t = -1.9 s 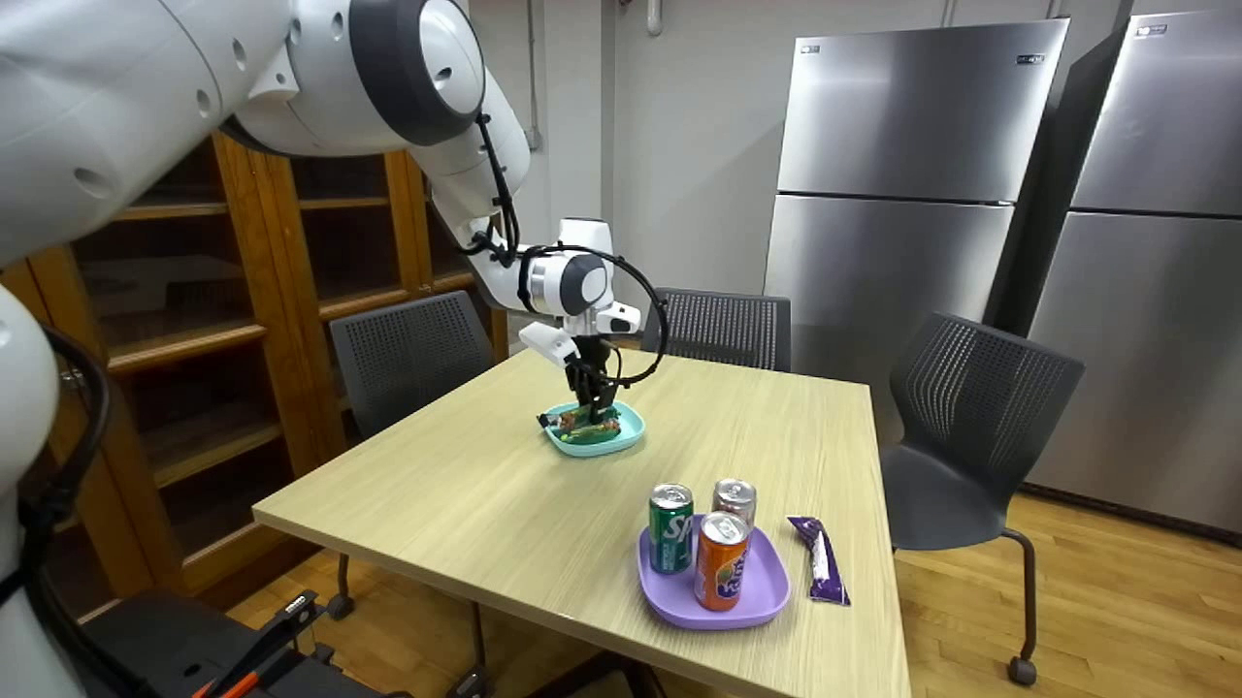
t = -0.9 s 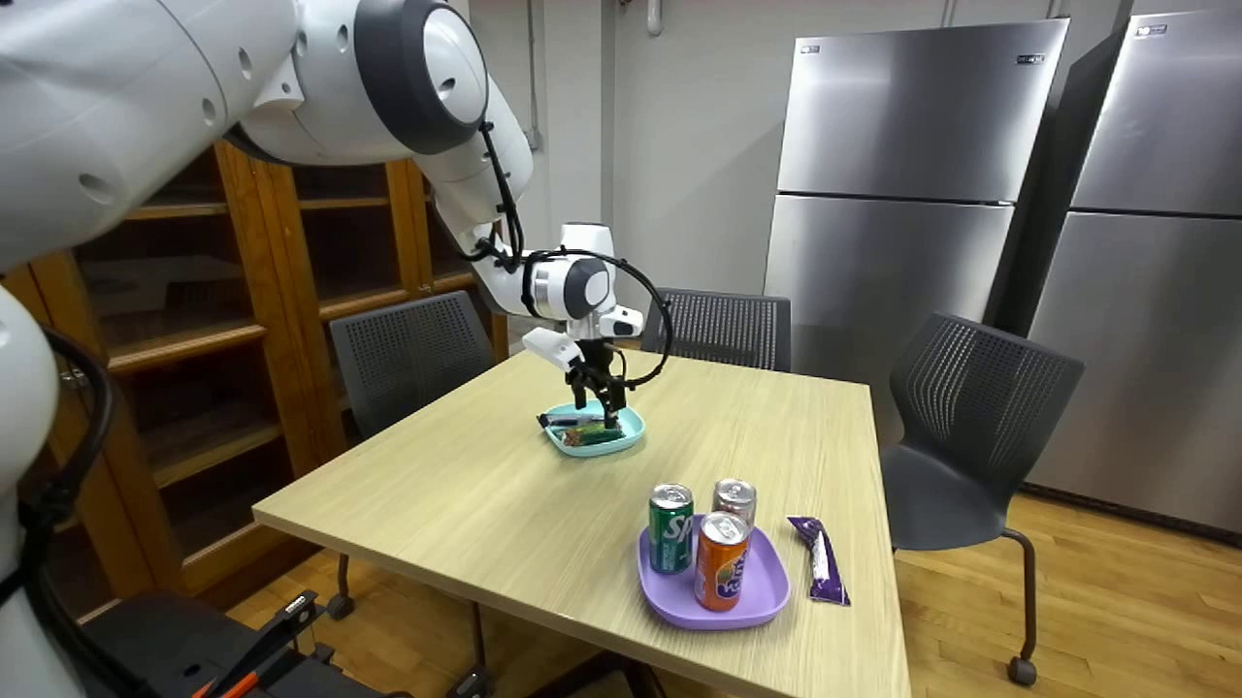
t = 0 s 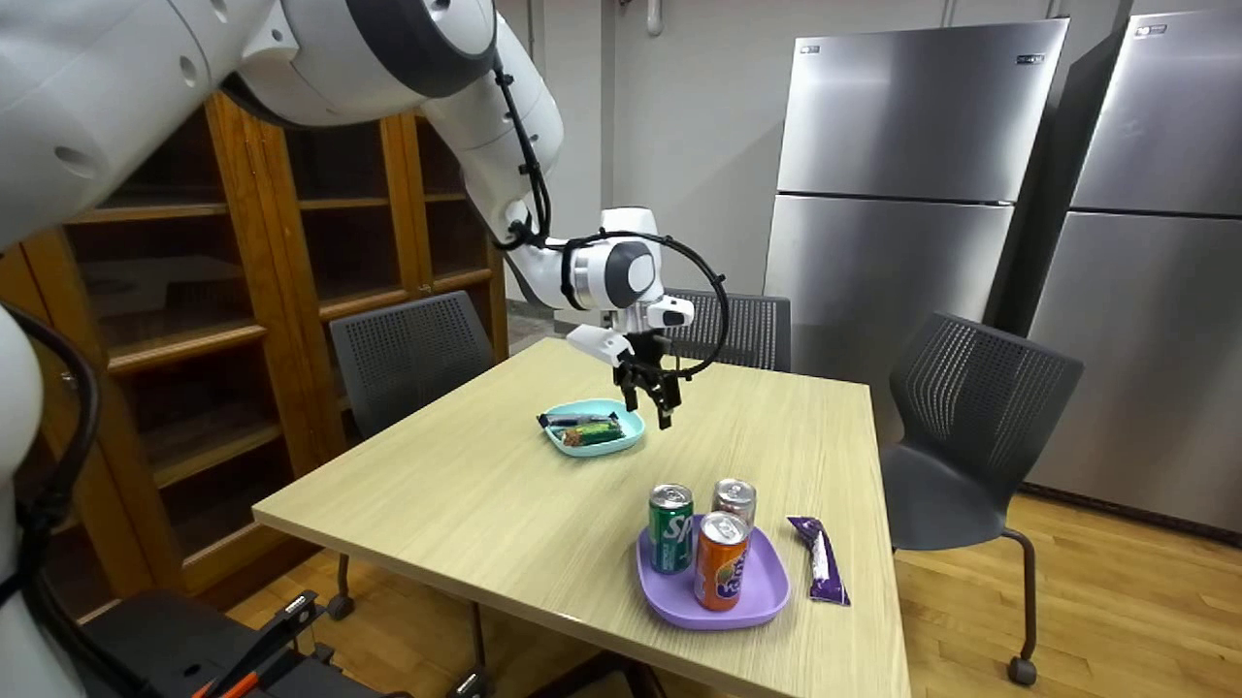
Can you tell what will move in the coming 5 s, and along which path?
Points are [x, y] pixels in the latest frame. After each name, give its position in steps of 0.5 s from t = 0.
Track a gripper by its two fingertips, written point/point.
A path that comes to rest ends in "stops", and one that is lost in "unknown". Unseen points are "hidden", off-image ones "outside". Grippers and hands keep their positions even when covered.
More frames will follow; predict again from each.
purple snack bar: [819, 558] [819, 558] [819, 558] [819, 558] [819, 558] [819, 558] [819, 558] [819, 558] [808, 551] [807, 520] [799, 465]
gripper: [666, 427]/[633, 412] [695, 438]/[660, 421] [759, 457]/[717, 438] [819, 481]/[769, 460] [852, 505]/[794, 484] [861, 534]/[798, 513] [859, 555]/[795, 534] [856, 558]/[798, 540] [821, 560]/[801, 553] [830, 528]/[820, 525] [820, 462]/[810, 460]

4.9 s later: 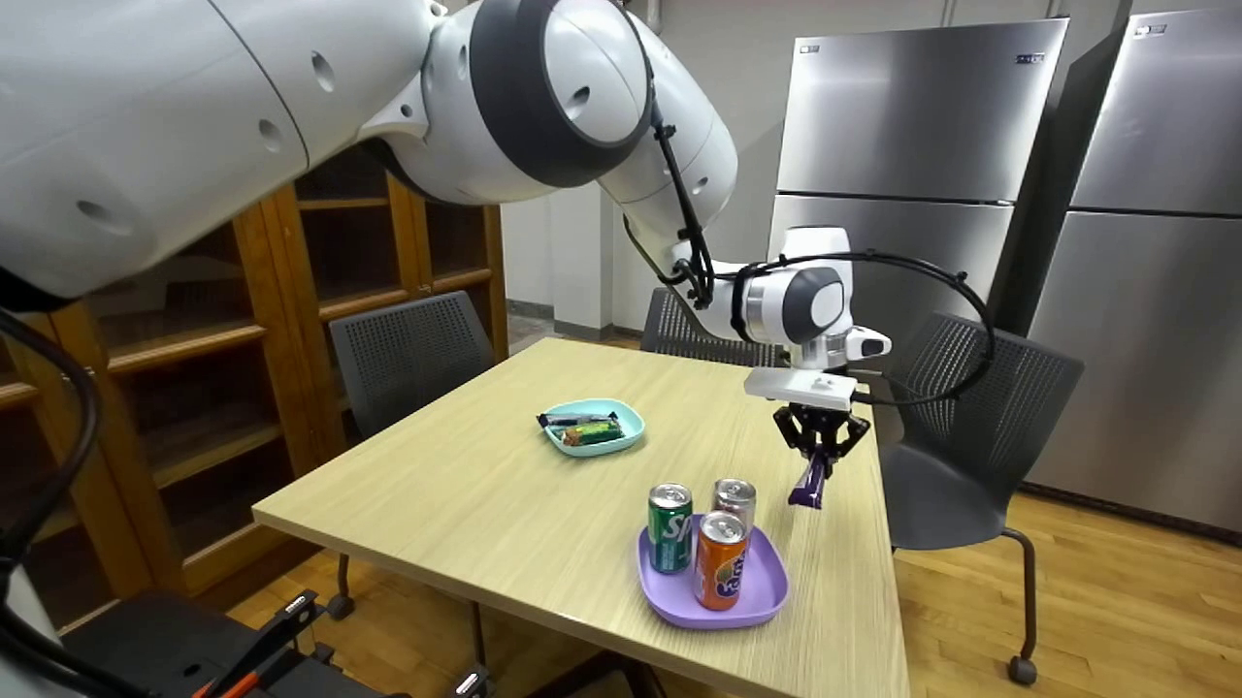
purple snack bar: [811, 477] [764, 434] [703, 422] [650, 412] [605, 407] [574, 404] [567, 406] [568, 409] [582, 417] stops
gripper: [828, 478]/[818, 476] [780, 434]/[772, 433] [719, 422]/[711, 420] [667, 412]/[659, 410] [621, 407]/[614, 405] [591, 403]/[585, 400] [587, 404]/[581, 401] [589, 407]/[585, 404] [598, 409]/[583, 399] [608, 404]/[580, 386] [618, 394]/[585, 378]

